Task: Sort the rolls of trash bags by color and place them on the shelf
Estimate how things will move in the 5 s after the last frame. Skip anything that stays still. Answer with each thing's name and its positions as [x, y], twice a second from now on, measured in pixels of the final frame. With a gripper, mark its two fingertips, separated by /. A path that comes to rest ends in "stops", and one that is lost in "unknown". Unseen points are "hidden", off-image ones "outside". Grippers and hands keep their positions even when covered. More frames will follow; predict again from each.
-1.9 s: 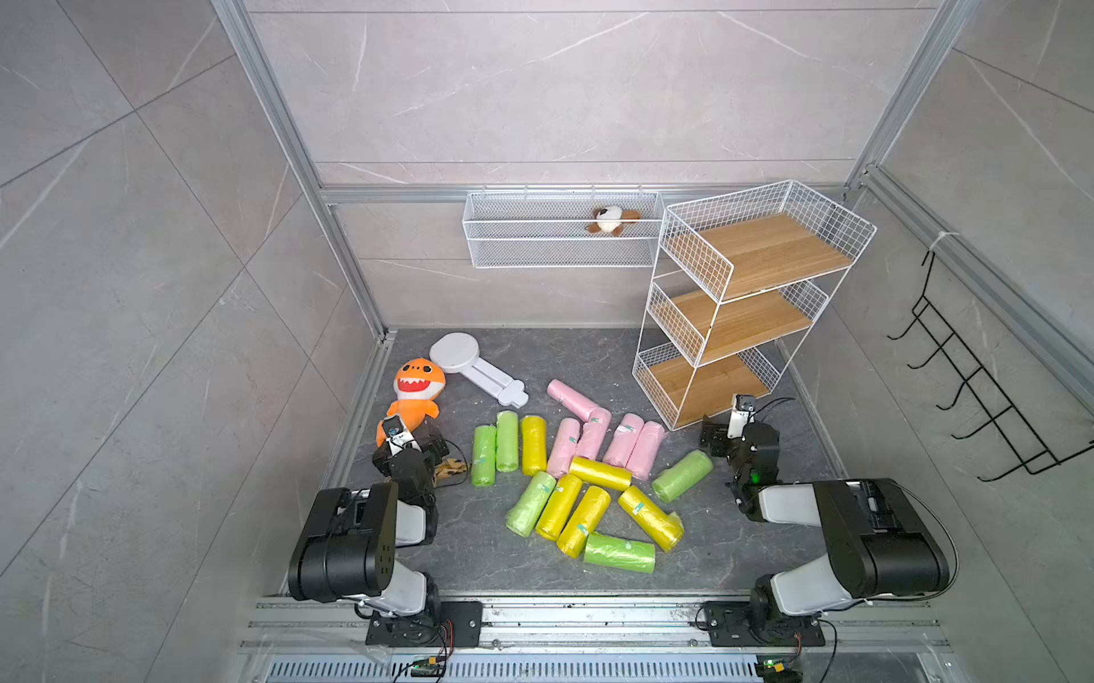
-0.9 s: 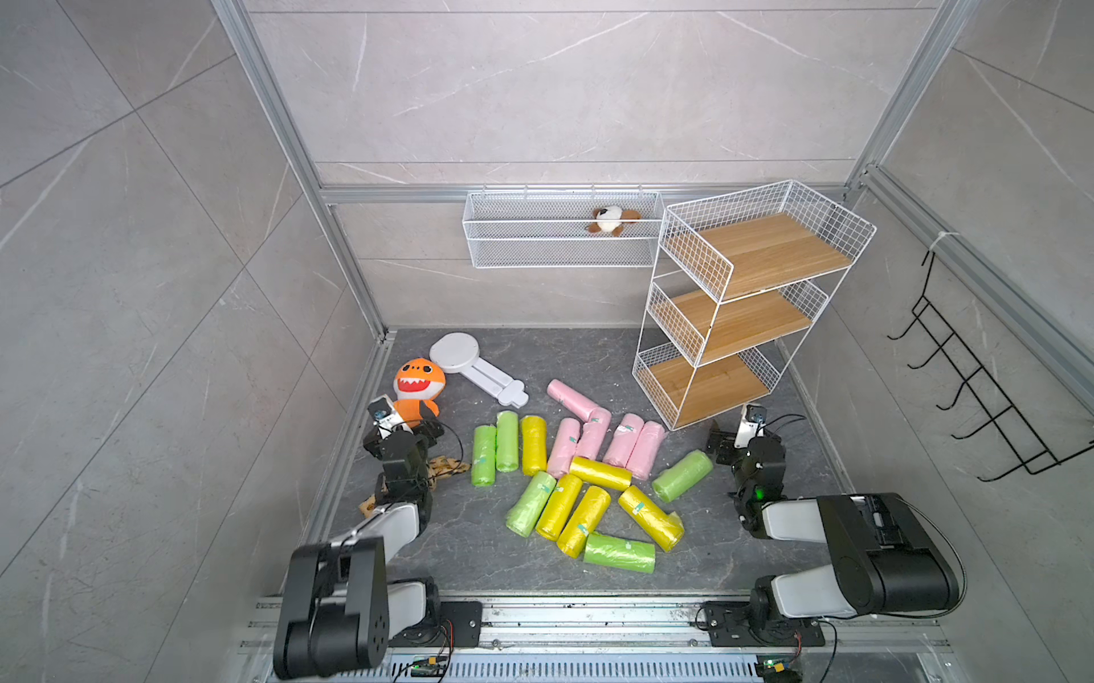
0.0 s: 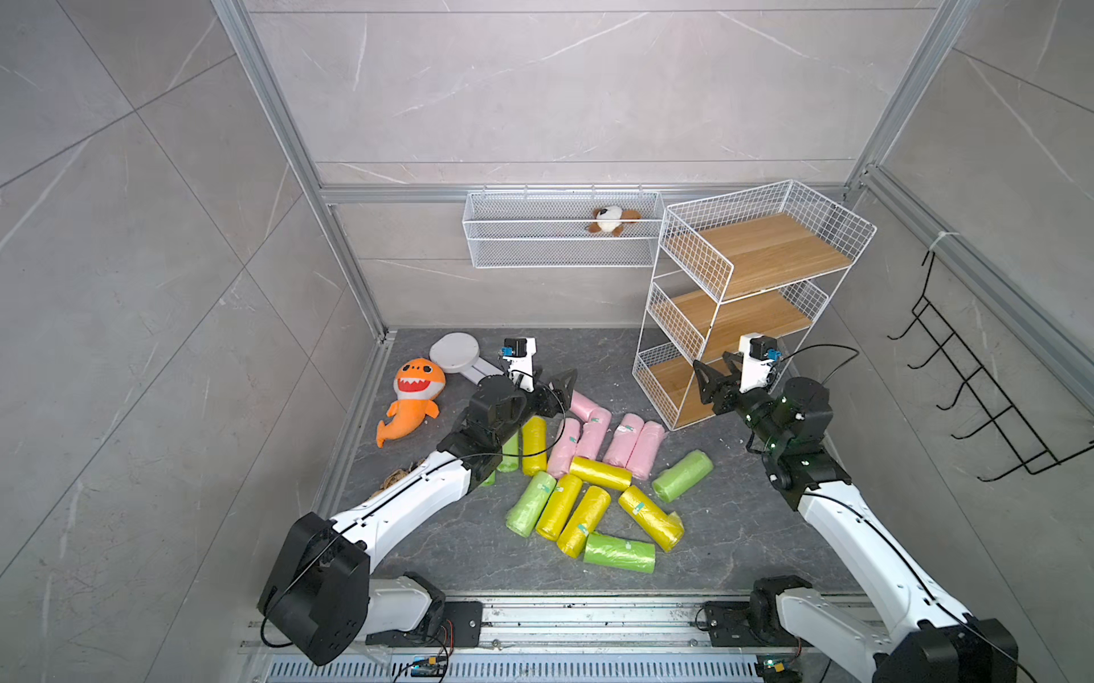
yellow trash bag roll: [533, 444] [533, 444] [533, 444] [533, 444] [533, 444] [533, 444] [533, 444] [533, 444] [533, 444] [537, 424] [543, 386]
robot's left gripper: [540, 366]/[572, 370] [537, 375]/[569, 379] [521, 386]/[555, 387] [516, 391]/[551, 391] [515, 392]/[550, 392] [519, 408]/[554, 407] [520, 418]/[548, 416] [521, 423]/[549, 422] [527, 423]/[552, 422] [529, 403]/[541, 401] [521, 354]/[528, 347]
robot's right gripper: [696, 362]/[725, 354] [691, 348]/[706, 344] [690, 335]/[696, 334] [672, 324]/[678, 323] [653, 316]/[660, 316] [647, 332]/[676, 329] [660, 390]/[692, 384] [654, 412]/[685, 406] [648, 418]/[678, 412] [624, 428]/[651, 419] [563, 419]/[589, 407]

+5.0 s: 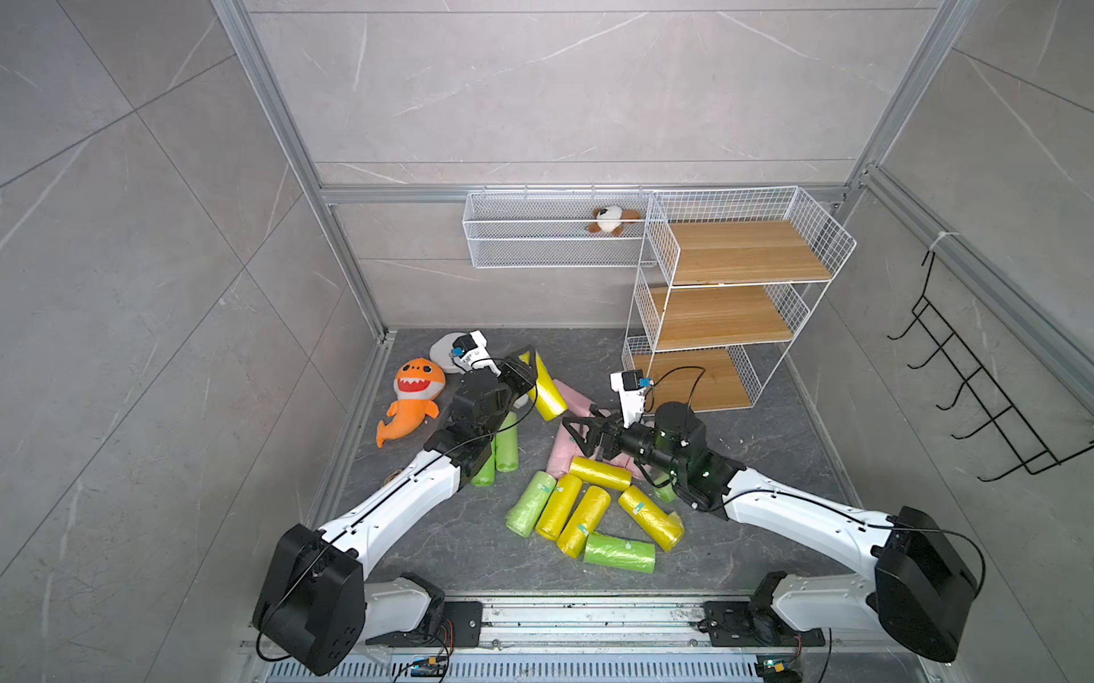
yellow trash bag roll: [544, 386] [542, 393] [542, 392] [549, 390] [606, 346] [711, 271] [772, 234] [805, 238] [807, 240] [794, 241] [790, 244]
robot's left gripper: [521, 354]/[529, 347] [517, 364]/[520, 356] [516, 363]/[517, 354] [516, 366]/[517, 352] [494, 368]/[512, 351] [515, 356]/[543, 350] [531, 364]/[557, 361] stops
robot's right gripper: [564, 420]/[591, 408] [545, 406]/[565, 398] [538, 403]/[553, 395] [541, 404]/[552, 399] [598, 374]/[613, 366] [709, 290]/[733, 285] [766, 249]/[791, 248] [808, 240]/[830, 242] [803, 252]/[822, 255] [794, 248]/[822, 254] [814, 243]/[851, 250]

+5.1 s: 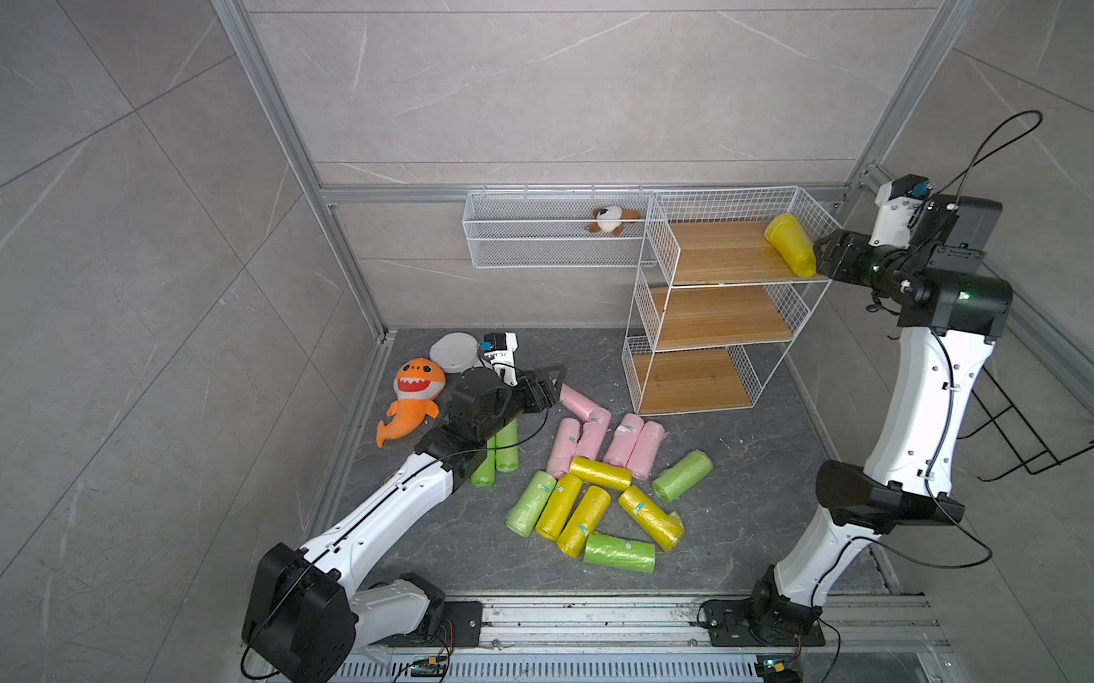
yellow trash bag roll: [559, 507] [559, 507] [559, 507] [559, 507] [559, 507] [559, 507] [559, 507] [559, 507] [558, 507] [552, 470] [546, 392]
robot's left gripper: [536, 371]/[563, 368] [536, 373]/[563, 370] [537, 374]/[564, 371] [537, 374]/[563, 371] [533, 383]/[561, 378] [540, 434]/[568, 433] [561, 474]/[583, 479] [561, 477]/[582, 484] [562, 477]/[579, 485] [554, 441]/[570, 445] [530, 344]/[543, 338]
robot's right gripper: [816, 245]/[853, 252] [778, 281]/[798, 286] [775, 261]/[792, 266] [789, 248]/[807, 254] [789, 253]/[811, 259] [700, 348]/[726, 346] [647, 439]/[670, 432] [642, 437]/[666, 431] [643, 439]/[666, 433] [639, 419]/[663, 413] [587, 399]/[608, 389]

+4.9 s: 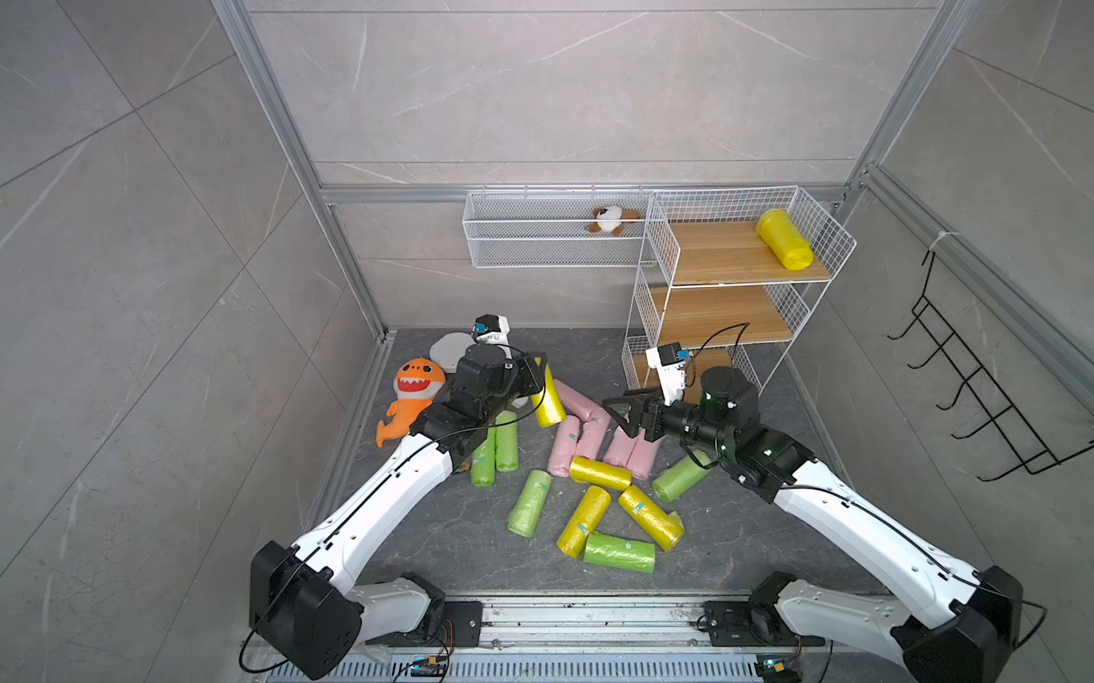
yellow trash bag roll: [545, 396] [549, 380] [552, 365] [576, 338] [658, 278] [738, 227] [754, 229] [771, 233] [772, 241] stops
robot's left gripper: [530, 360]/[544, 356] [530, 332]/[537, 323] [531, 334]/[535, 324] [526, 335]/[533, 318] [525, 345]/[548, 333] [554, 349]/[583, 346] [555, 352]/[585, 349] [558, 353]/[587, 350] stops
robot's right gripper: [604, 403]/[626, 395] [563, 387]/[587, 376] [559, 371]/[572, 364] [567, 366]/[576, 362] [674, 286]/[687, 283] [742, 236]/[759, 235] [752, 237]/[769, 236] [769, 241]/[787, 240] [771, 244]/[792, 243] [768, 243]/[797, 242] [776, 242]/[812, 241]

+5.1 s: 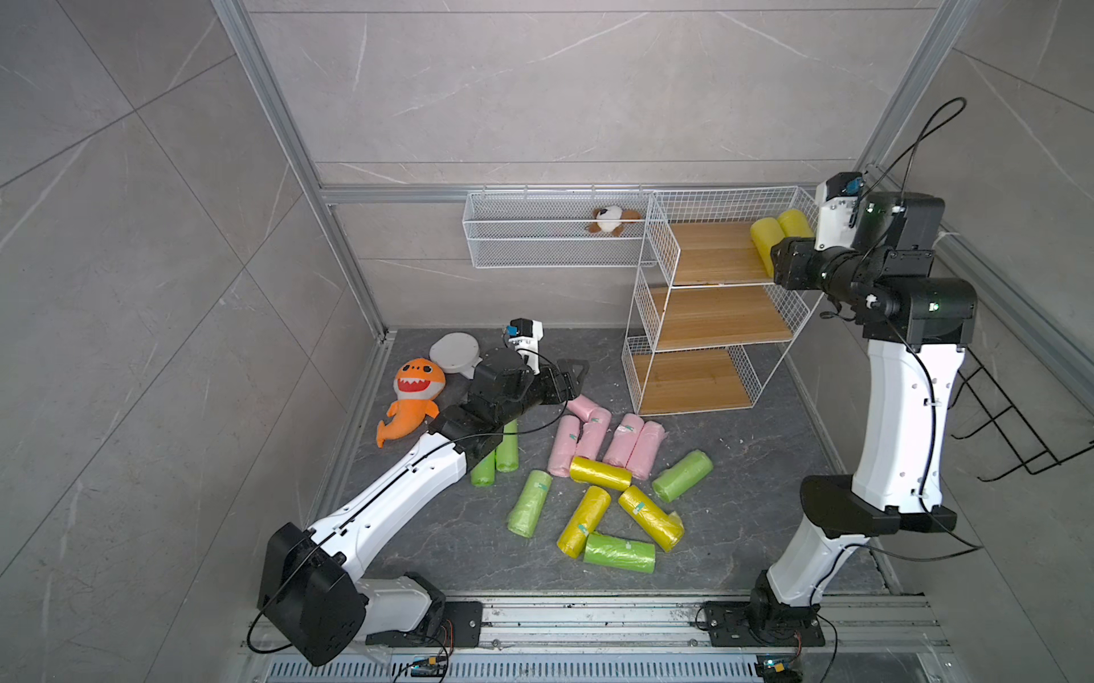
yellow trash bag roll: [583, 521] [583, 521] [583, 521] [578, 505] [571, 485] [564, 464] [566, 393] [569, 374] [569, 374] [622, 331] [691, 274]
robot's left gripper: [558, 365]/[587, 363] [559, 428]/[589, 426] [577, 480]/[607, 488] [590, 490]/[618, 504] [587, 493]/[605, 502] [567, 429]/[580, 430] [545, 368]/[552, 363] [544, 355]/[546, 348] [545, 353]/[545, 346] [534, 358]/[549, 341] [532, 342]/[563, 338]
robot's right gripper: [773, 250]/[809, 249] [698, 362]/[728, 356] [655, 437]/[680, 430] [658, 438]/[684, 431] [658, 438]/[684, 432] [646, 428]/[670, 421] [591, 412]/[613, 400] [571, 402]/[593, 389] [574, 393]/[583, 387] [599, 381]/[611, 375] [700, 293]/[719, 288]

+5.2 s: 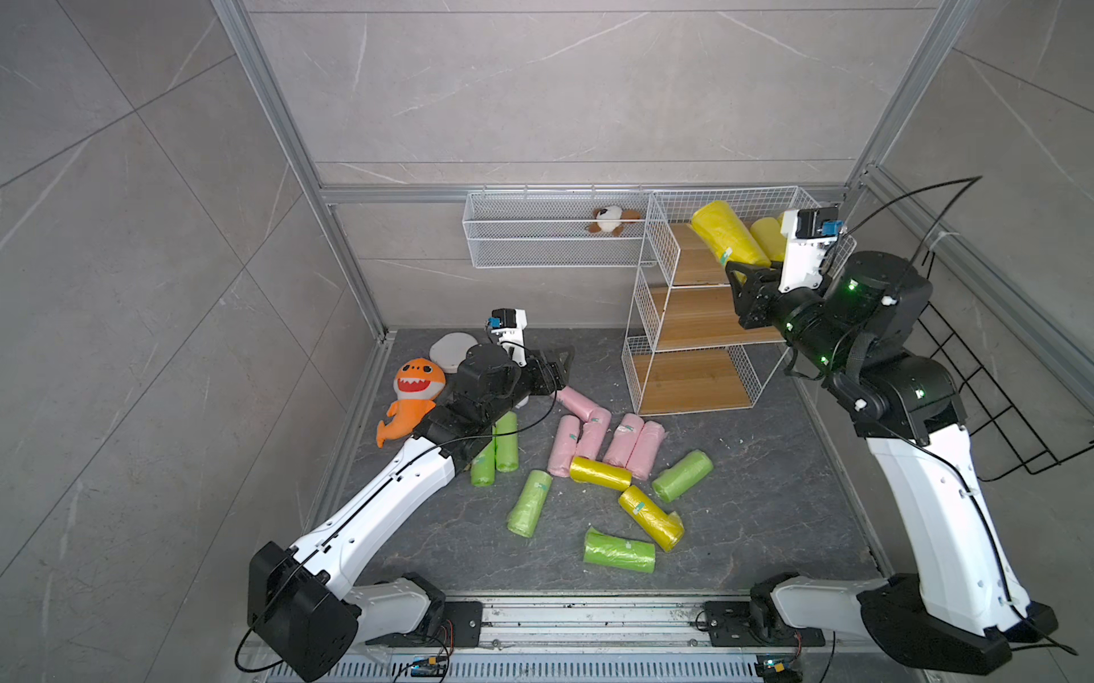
robot's left gripper: [540, 350]/[571, 348] [543, 351]/[573, 350] [544, 351]/[574, 350] [545, 353]/[575, 352] [546, 353]/[576, 352] [555, 367]/[584, 366] [579, 436]/[609, 441] [559, 474]/[588, 471] [565, 468]/[591, 461] [559, 470]/[583, 459] [558, 467]/[578, 457]
robot's right gripper: [729, 266]/[751, 263] [744, 260]/[766, 259] [737, 254]/[758, 253] [742, 252]/[766, 252] [741, 251]/[775, 251] [739, 278]/[775, 278] [666, 399]/[697, 390] [625, 458]/[648, 450] [614, 472]/[631, 468] [597, 477]/[611, 474] [588, 485]/[600, 482]

